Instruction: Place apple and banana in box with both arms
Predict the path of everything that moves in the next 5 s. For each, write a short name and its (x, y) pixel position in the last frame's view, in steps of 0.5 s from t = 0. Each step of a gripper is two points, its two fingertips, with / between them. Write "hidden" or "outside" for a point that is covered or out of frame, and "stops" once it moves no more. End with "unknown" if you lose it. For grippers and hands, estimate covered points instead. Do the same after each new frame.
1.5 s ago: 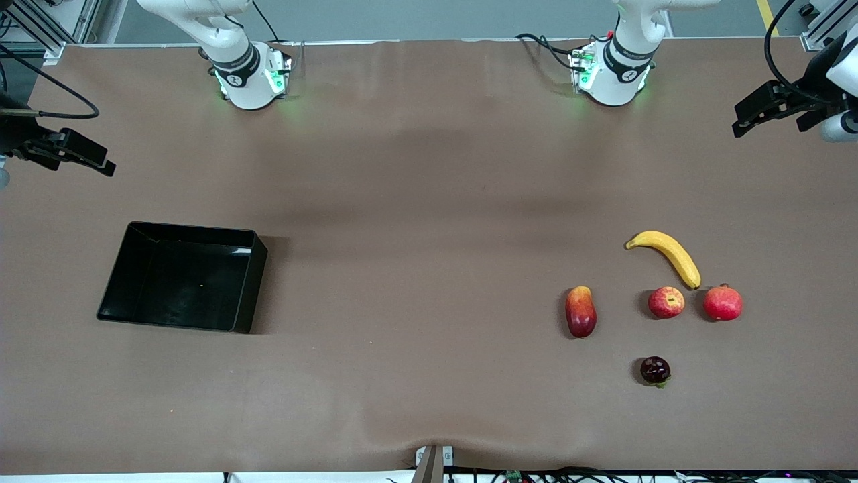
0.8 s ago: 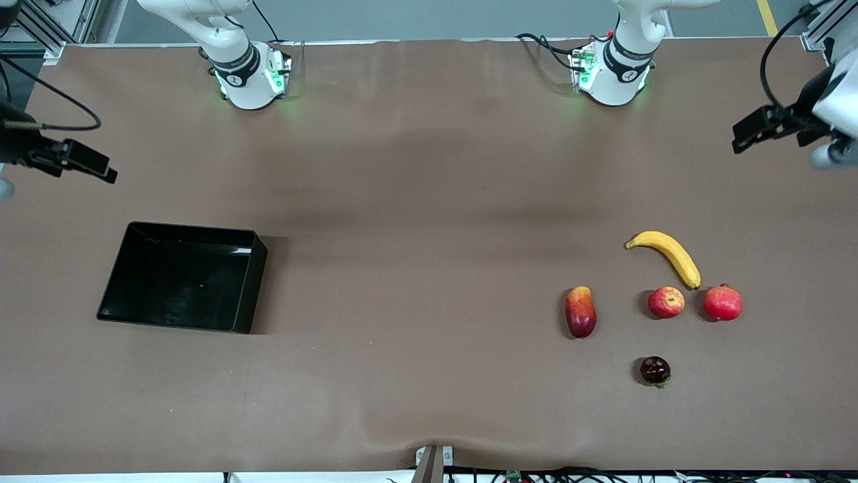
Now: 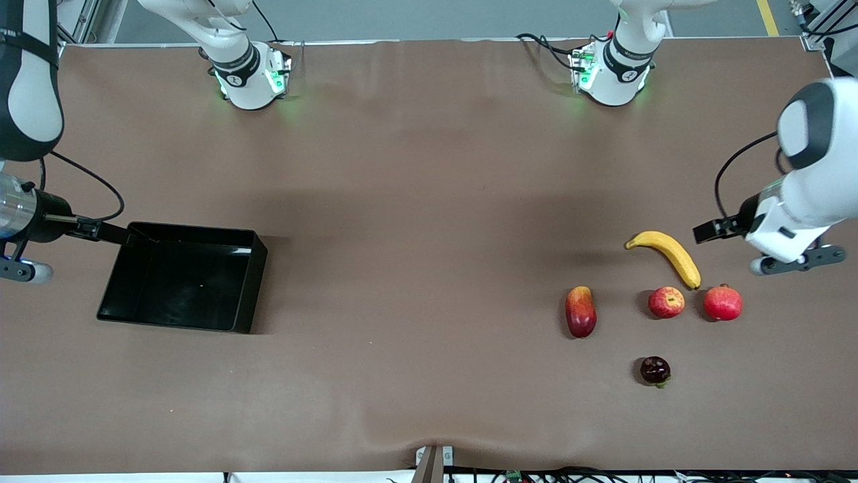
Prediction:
black box: (182, 276) (182, 276) (182, 276) (182, 276) (182, 276) (185, 277) (200, 285) (285, 276) (400, 253) (451, 238) (473, 232)
yellow banana: (668, 256) (668, 256) (668, 256) (668, 256) (668, 256) (668, 256) (663, 254) (665, 250) (664, 248) (648, 239) (584, 224)
robot's left gripper: (697, 240)/(741, 231) (657, 244)/(692, 230) (636, 253)/(667, 236) (646, 250)/(675, 231) (646, 254)/(673, 235) (652, 255)/(677, 236) (657, 250)/(668, 241) (661, 244)/(673, 235) (661, 243)/(673, 234) (661, 235)/(674, 226) (580, 217)/(594, 208)
robot's right gripper: (87, 231)/(130, 240) (96, 230)/(136, 241) (105, 251)/(142, 261) (104, 269)/(138, 276) (109, 275)/(141, 280) (123, 277)/(131, 278) (130, 293)/(132, 293) (221, 294)/(223, 294) (337, 255)/(338, 255) (402, 231)/(403, 231) (389, 239)/(409, 242)

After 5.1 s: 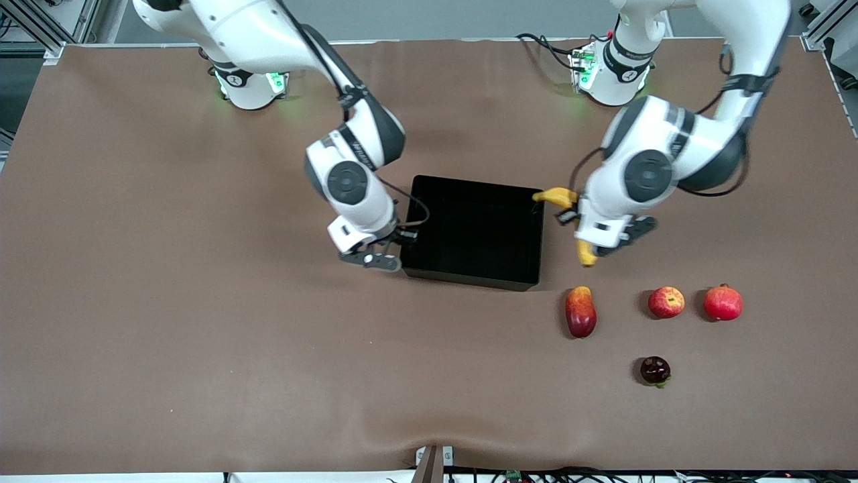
yellow banana: (570, 221) (509, 222) (449, 223) (445, 229) stops
robot's left gripper: (567, 214)/(582, 206) (482, 205)/(497, 197) (449, 212)/(463, 206) (443, 221)/(460, 214) (464, 255)/(497, 238) (572, 269)/(608, 248) (625, 276)/(660, 254) (639, 289)/(671, 267) (647, 301)/(679, 281) (656, 308)/(688, 290) (651, 311)/(678, 295)
robot's right gripper: (382, 243)/(406, 247) (281, 274)/(319, 276) (186, 261)/(226, 261) (116, 230)/(161, 228) (105, 207)/(150, 205) (79, 191)/(129, 188) (50, 187)/(101, 186) (29, 186)/(83, 185) (44, 191)/(98, 189) stops

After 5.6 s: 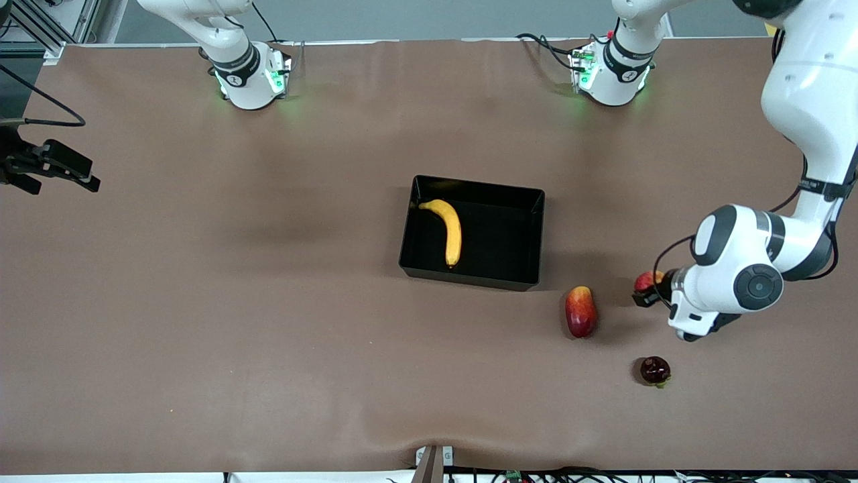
red-yellow apple: (652, 286) (564, 249) (504, 235) (496, 240) (499, 247) stops
robot's left gripper: (638, 293)/(664, 279) (553, 261)/(578, 243) (483, 238)/(507, 219) (483, 251)/(504, 233) (484, 260)/(511, 238) (524, 277)/(556, 251) (611, 260)/(652, 233) (696, 237)/(745, 216) (735, 197)/(791, 181) (750, 163)/(810, 153) (737, 141)/(794, 135)

